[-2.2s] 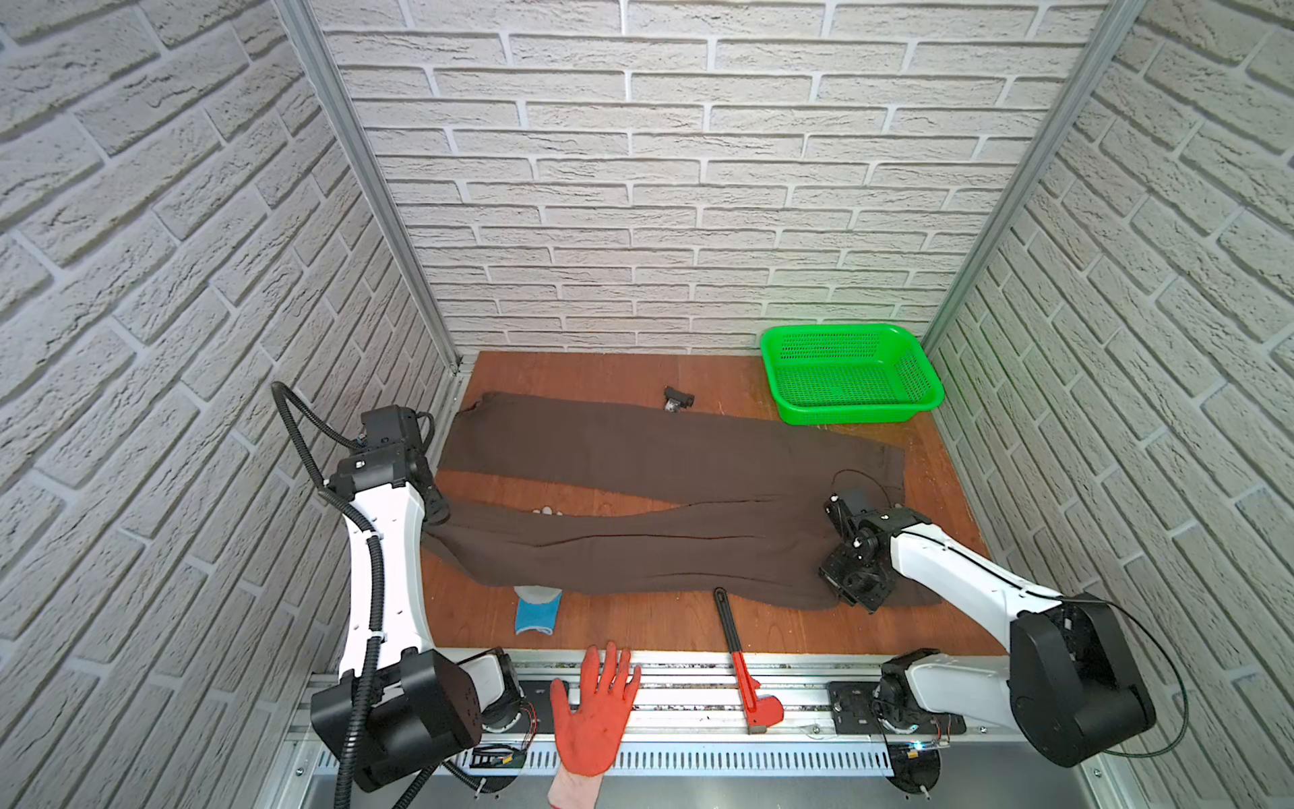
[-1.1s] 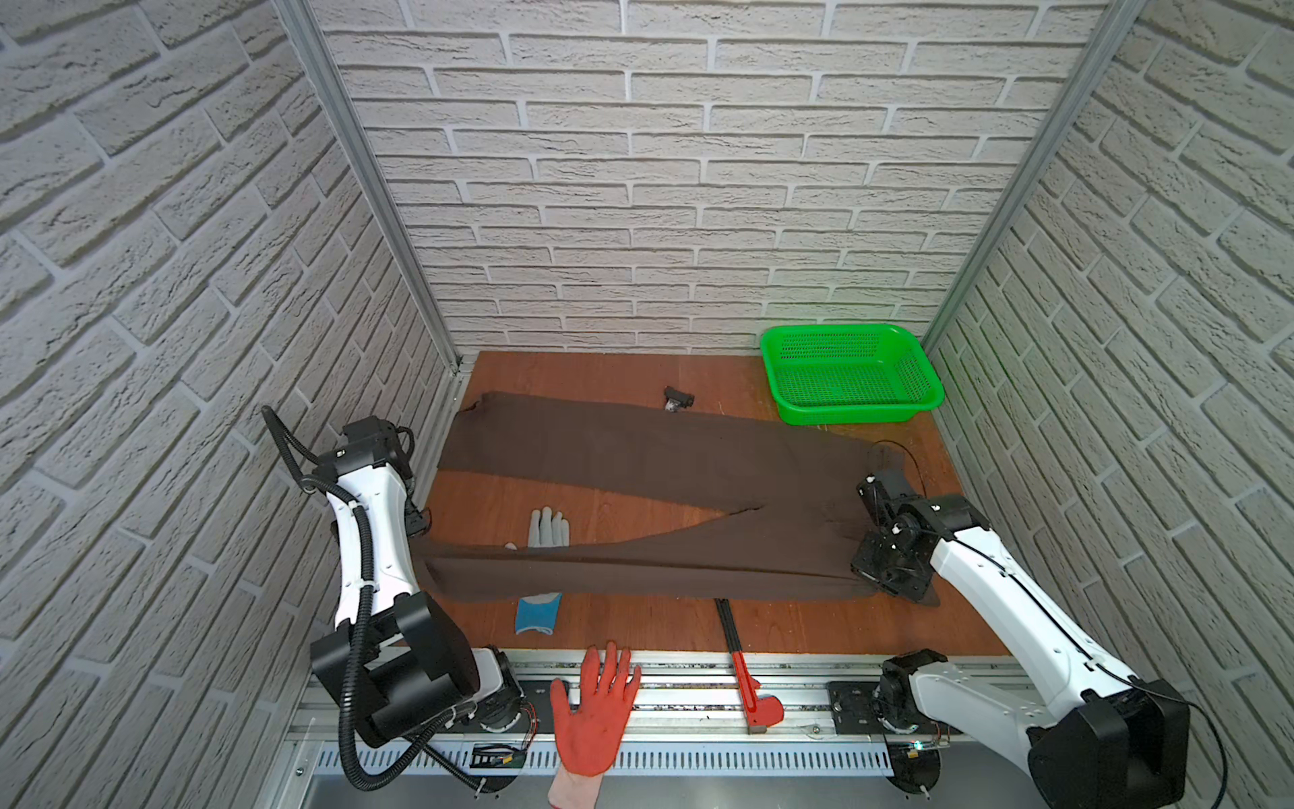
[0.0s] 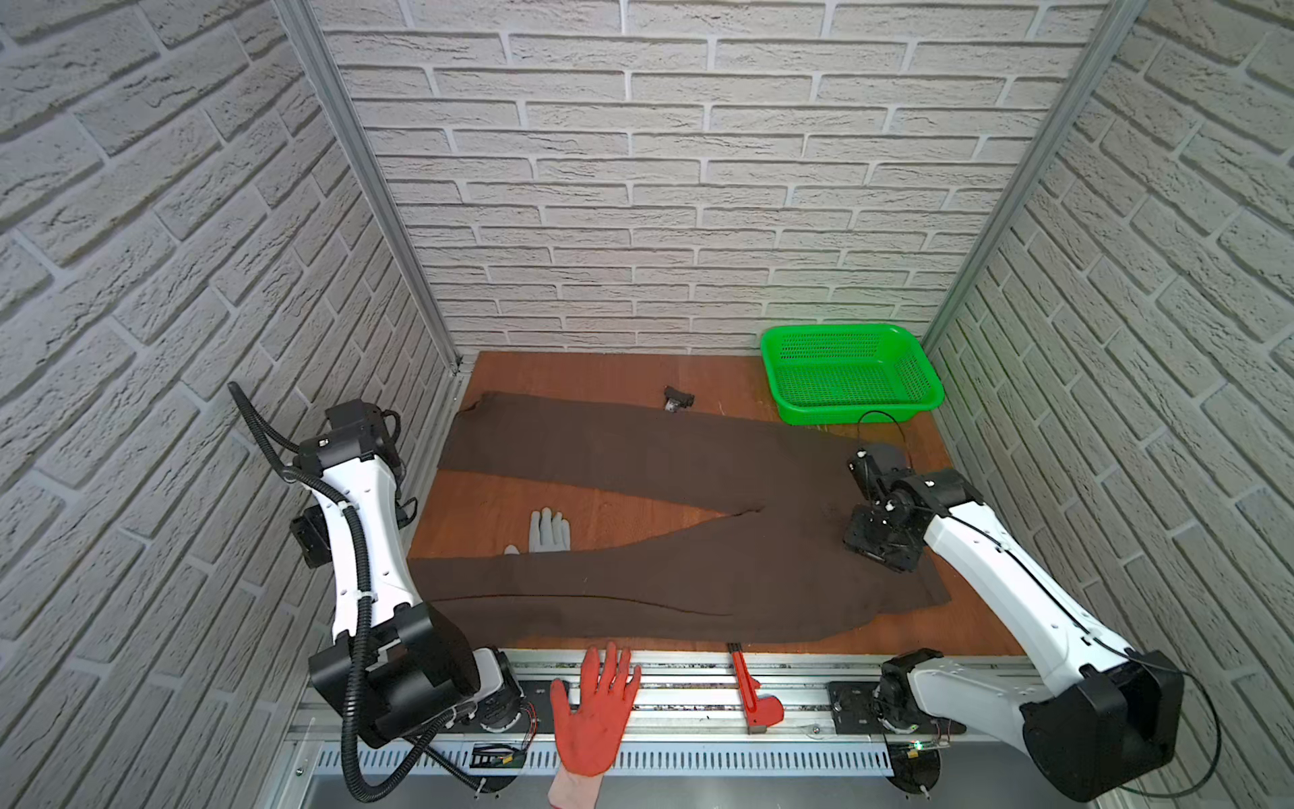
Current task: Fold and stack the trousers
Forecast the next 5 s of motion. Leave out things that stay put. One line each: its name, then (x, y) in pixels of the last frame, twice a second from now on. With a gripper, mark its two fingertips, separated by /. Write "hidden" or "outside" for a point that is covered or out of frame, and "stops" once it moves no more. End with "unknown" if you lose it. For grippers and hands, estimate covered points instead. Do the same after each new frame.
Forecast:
left gripper: (382, 560)/(398, 552) (435, 552)/(457, 536) (448, 559)/(467, 541) (446, 544)/(465, 527) (445, 517)/(464, 500) (448, 515)/(470, 497) (446, 520)/(467, 502) (428, 511)/(448, 491) (455, 479)/(474, 459) (485, 436)/(501, 418) (492, 425)/(509, 409)
right gripper: (847, 542)/(871, 560) (772, 534)/(797, 546) (759, 528)/(778, 537) (755, 519)/(771, 527) (770, 514)/(788, 523) (826, 510)/(850, 525) (871, 523)/(892, 540) (900, 519)/(920, 538) (882, 475)/(902, 495) (882, 448)/(901, 466) (901, 433)/(916, 451)

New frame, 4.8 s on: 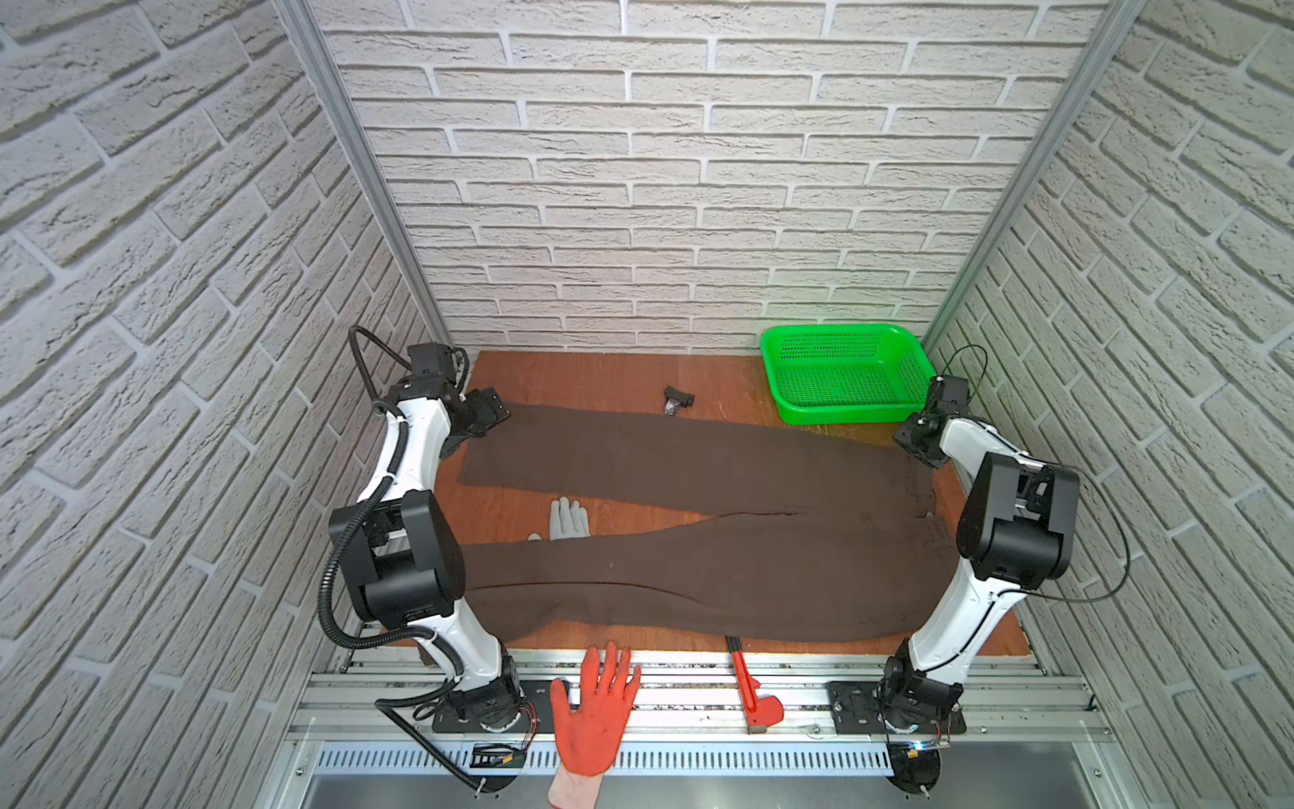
left gripper: (493, 427)/(509, 411) (491, 423)/(508, 407) (491, 423)/(508, 407) (489, 424)/(506, 407) (488, 425)/(504, 408) (485, 421)/(501, 405) (486, 409)/(500, 394) (488, 395)/(502, 379) (489, 397)/(503, 381) stops
right gripper: (896, 435)/(912, 453) (908, 431)/(922, 447) (920, 443)/(934, 459) (914, 441)/(927, 458) (909, 439)/(921, 457) (910, 434)/(920, 450) (918, 415)/(927, 430) (910, 419)/(920, 433) (902, 420)/(911, 434) (893, 421)/(902, 435) (888, 421)/(898, 435)

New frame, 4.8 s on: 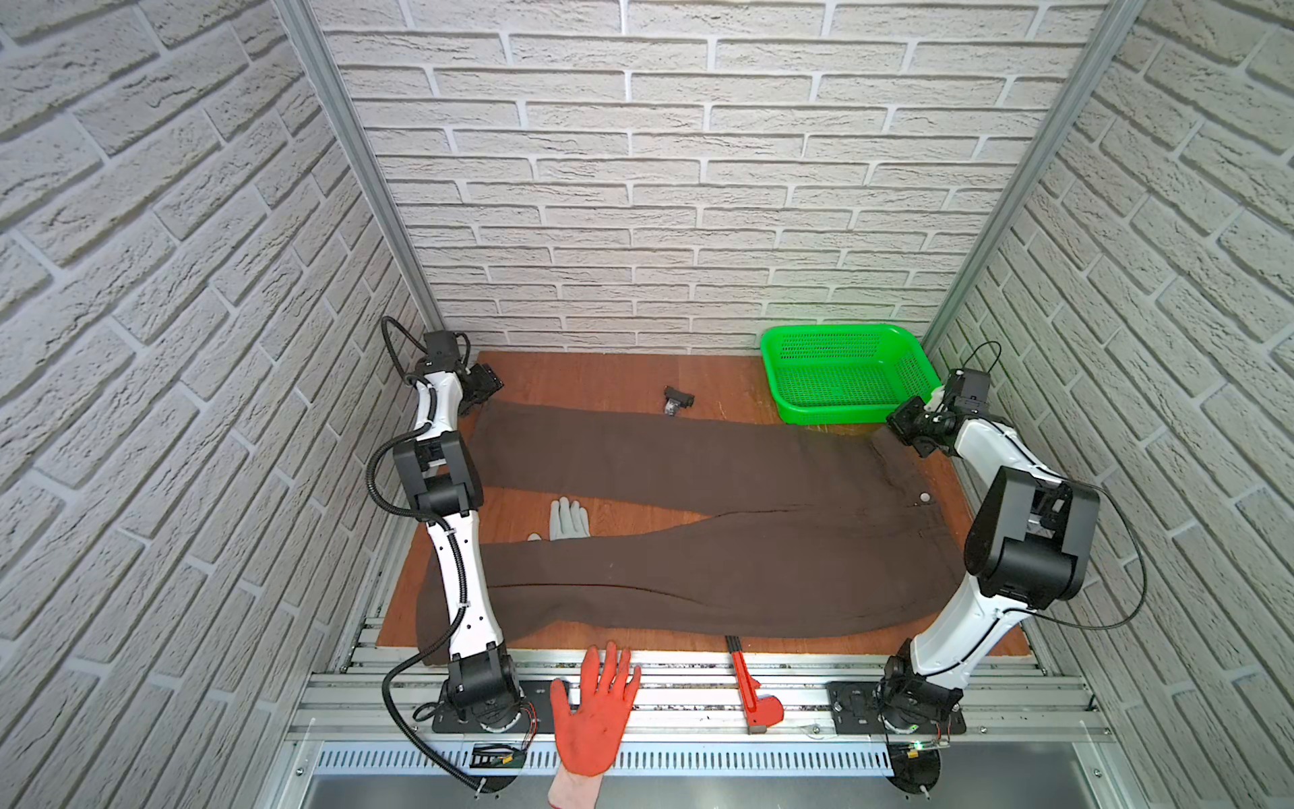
brown trousers: (708, 528) (708, 528) (708, 528) (702, 524) (694, 520) (688, 509) (681, 474) (677, 456) (652, 491) (643, 498) (649, 483)
left gripper: (487, 400)/(501, 384) (485, 409)/(497, 396) (484, 402)/(492, 393) (462, 405)/(469, 398) (435, 410)/(440, 404) (418, 395)/(423, 389) (403, 352)/(407, 346) (398, 340)/(402, 334) (384, 432)/(387, 425) (366, 461)/(368, 453) (350, 439)/(352, 431)
right gripper: (888, 421)/(898, 435) (888, 421)/(898, 435) (888, 422)/(896, 433) (904, 422)/(910, 431) (924, 421)/(929, 428) (931, 404)/(935, 411) (927, 367)/(931, 373) (920, 351)/(924, 357) (931, 395)/(935, 401) (925, 392)/(929, 398) (906, 354)/(910, 360)

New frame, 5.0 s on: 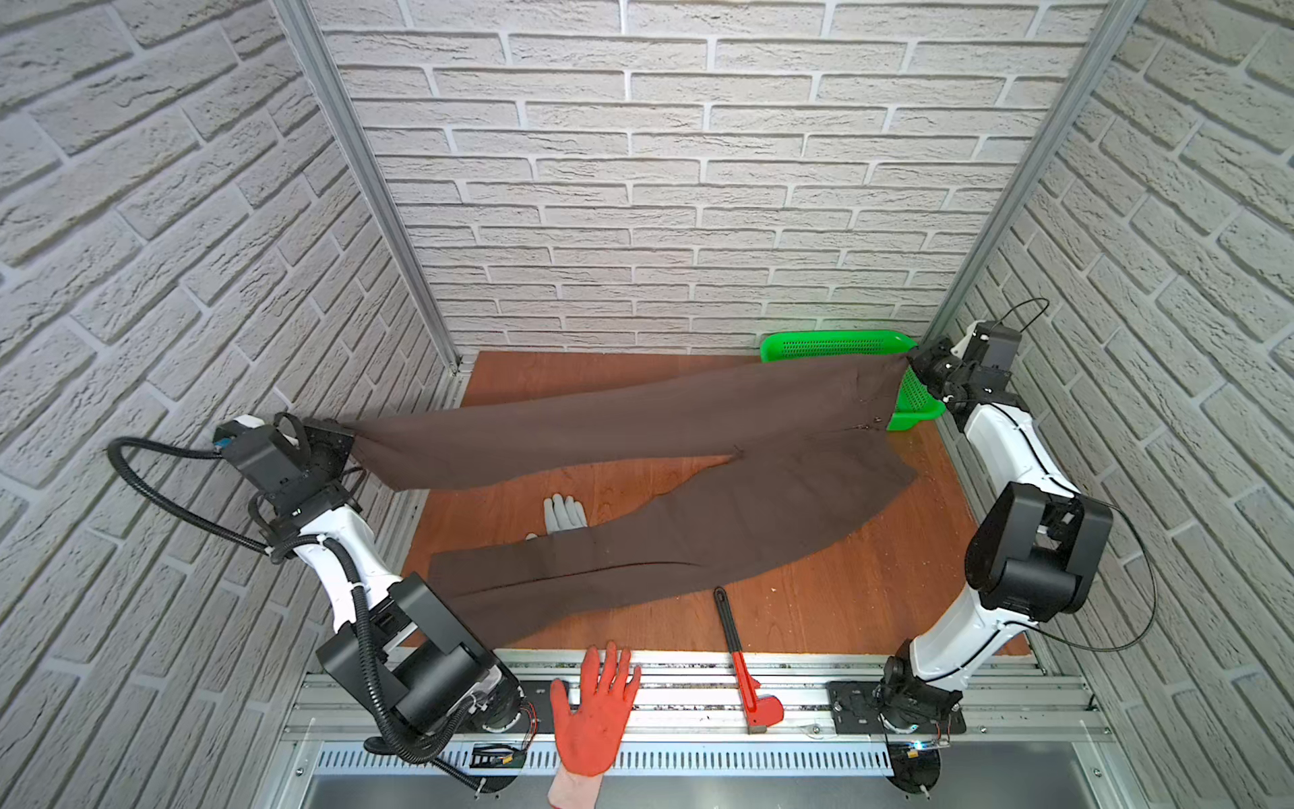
brown trousers: (649, 483) (646, 495) (661, 526) (667, 528) (667, 528) (667, 528) (667, 528) (667, 530) (672, 527) (678, 521) (684, 509)
left gripper: (350, 439)/(352, 431) (358, 468)/(359, 460) (386, 556)/(386, 548) (401, 583)/(401, 574) (404, 595)/(406, 579) (400, 573)/(402, 551) (416, 549)/(420, 525) (469, 560)/(476, 536) (486, 547)/(493, 528) (489, 528)/(495, 512) (467, 508)/(476, 486)
right gripper: (906, 354)/(910, 360) (904, 378)/(908, 384) (911, 422)/(915, 429) (907, 447)/(915, 457) (911, 456)/(925, 476) (867, 439)/(884, 458) (801, 465)/(821, 481) (774, 487)/(794, 503) (780, 491)/(799, 508) (797, 492)/(813, 509) (818, 495)/(835, 513)

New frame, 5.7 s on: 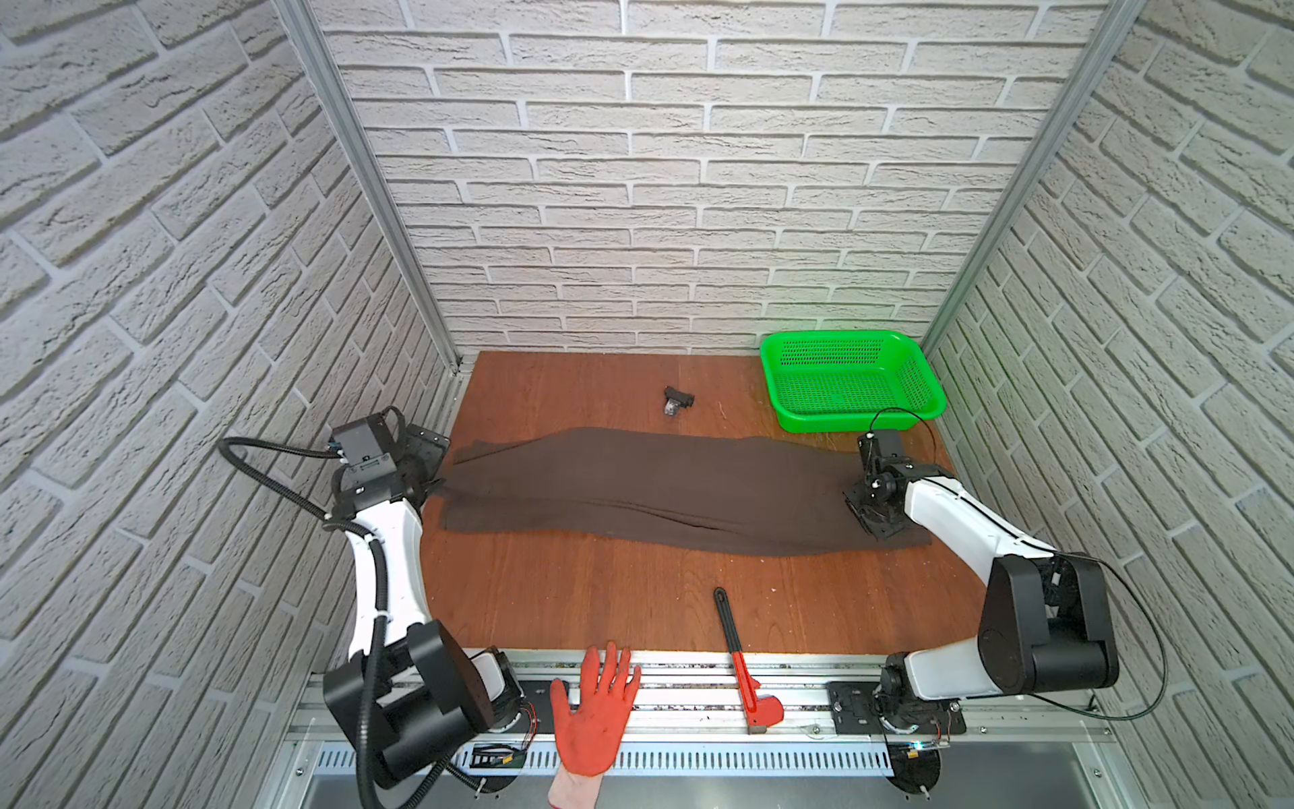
left gripper: (437, 479)/(449, 449) (436, 488)/(448, 462) (435, 498)/(447, 475) (458, 495)/(470, 471) (462, 494)/(474, 471) (455, 495)/(464, 473) (450, 495)/(459, 476) (461, 491)/(470, 476) (479, 491)/(487, 469) stops
right gripper: (847, 500)/(865, 520) (852, 496)/(870, 516) (857, 491)/(876, 512) (823, 515)/(842, 538) (797, 523)/(815, 546) (776, 521)/(791, 541) (763, 516)/(775, 534) (775, 502)/(785, 519) stops

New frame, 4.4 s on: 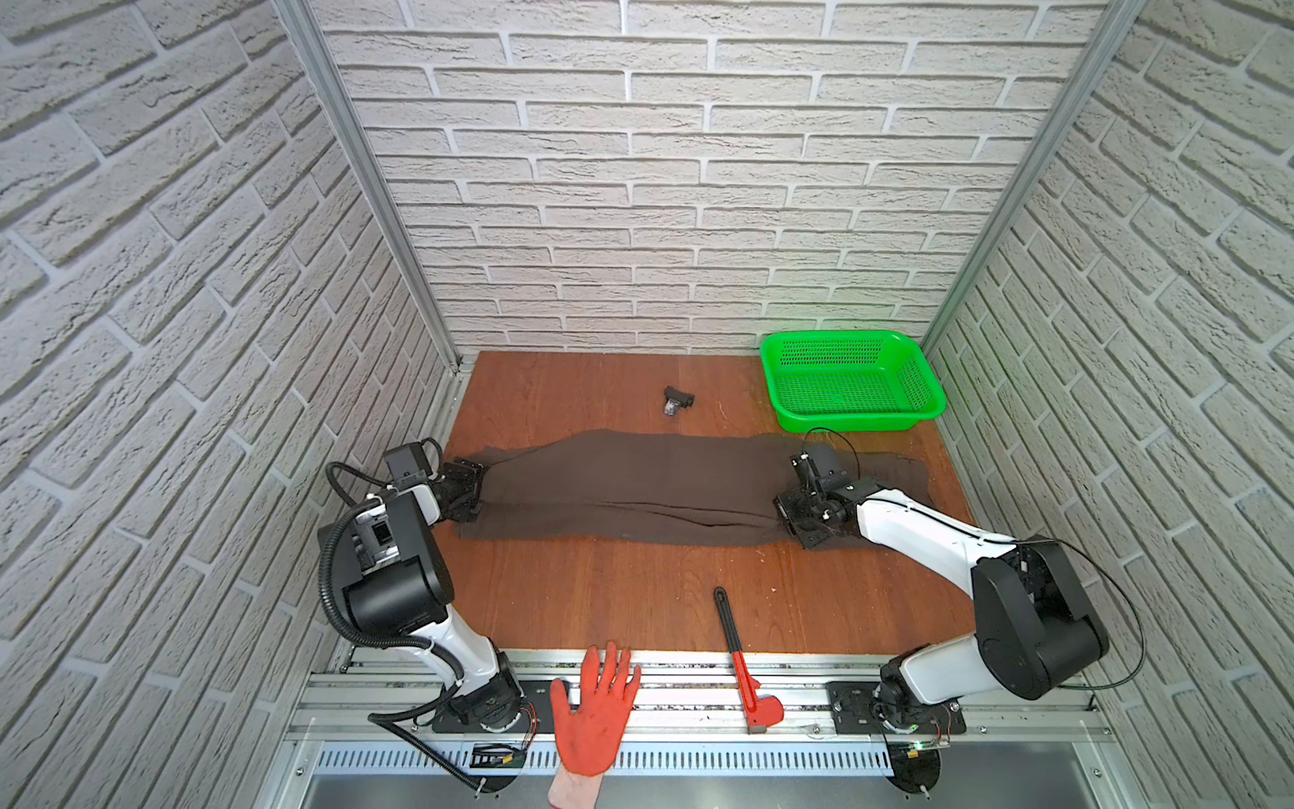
brown trousers: (689, 489) (689, 489) (680, 483) stops
left gripper: (477, 487)/(485, 469) (476, 483)/(482, 471) (469, 434)/(474, 425) (462, 380)/(466, 374) (460, 418)/(464, 411) (454, 433)/(458, 425) (450, 438)/(454, 430) (450, 444)/(454, 436) (456, 461)/(462, 449) (461, 487)/(473, 467) (459, 498)/(473, 475)
right gripper: (776, 504)/(786, 520) (775, 505)/(784, 520) (770, 491)/(777, 504) (765, 472)/(771, 484) (769, 484)/(776, 496) (779, 494)/(788, 509) (786, 493)/(797, 512) (791, 500)/(801, 518) (799, 499)/(810, 517) (804, 494)/(817, 514) (809, 489)/(823, 512)

